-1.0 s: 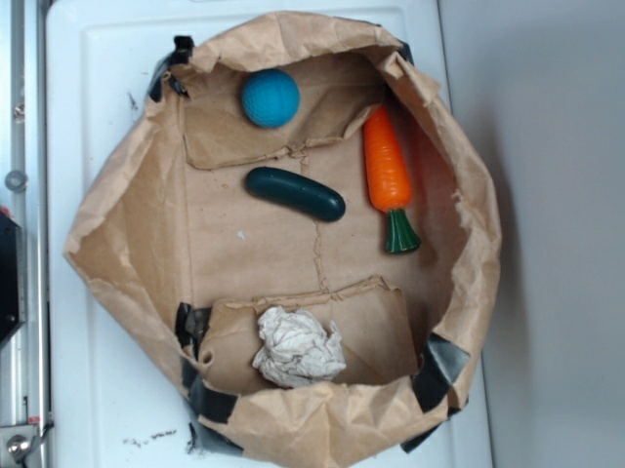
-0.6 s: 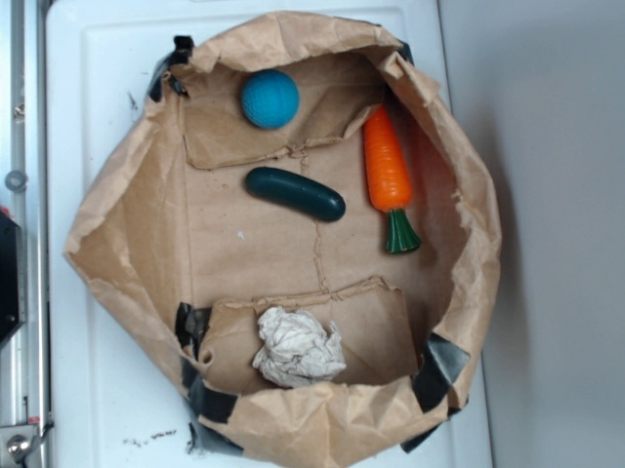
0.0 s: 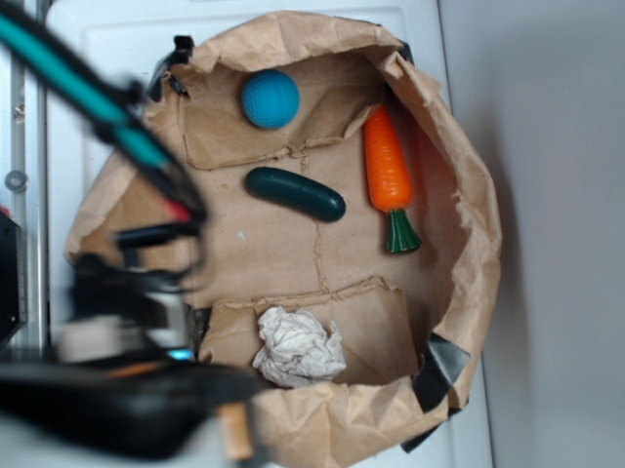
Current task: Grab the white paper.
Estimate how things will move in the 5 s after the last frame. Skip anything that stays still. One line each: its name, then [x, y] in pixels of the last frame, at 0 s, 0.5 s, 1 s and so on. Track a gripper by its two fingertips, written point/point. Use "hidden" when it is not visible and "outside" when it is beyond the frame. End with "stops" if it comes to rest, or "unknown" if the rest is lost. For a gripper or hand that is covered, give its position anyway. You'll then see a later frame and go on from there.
crumpled white paper: [299, 348] [299, 348] [299, 348] hidden hidden [299, 348] [299, 348] [305, 352] [306, 350] [331, 331] [360, 256]
orange toy carrot: [389, 177] [389, 177] [389, 177] [389, 177] [389, 177] [389, 177] [389, 177] [389, 177] [372, 178] [373, 178] hidden
black robot gripper: [171, 336]/[132, 429] [285, 288]/[246, 385] [293, 292]/[257, 383] [295, 299]/[259, 385] [301, 298]/[266, 381] [317, 292]/[280, 372] [318, 304]/[283, 380] [321, 311]/[287, 380] [316, 329]/[295, 371] [342, 307]/[318, 351] [369, 232]/[342, 281]

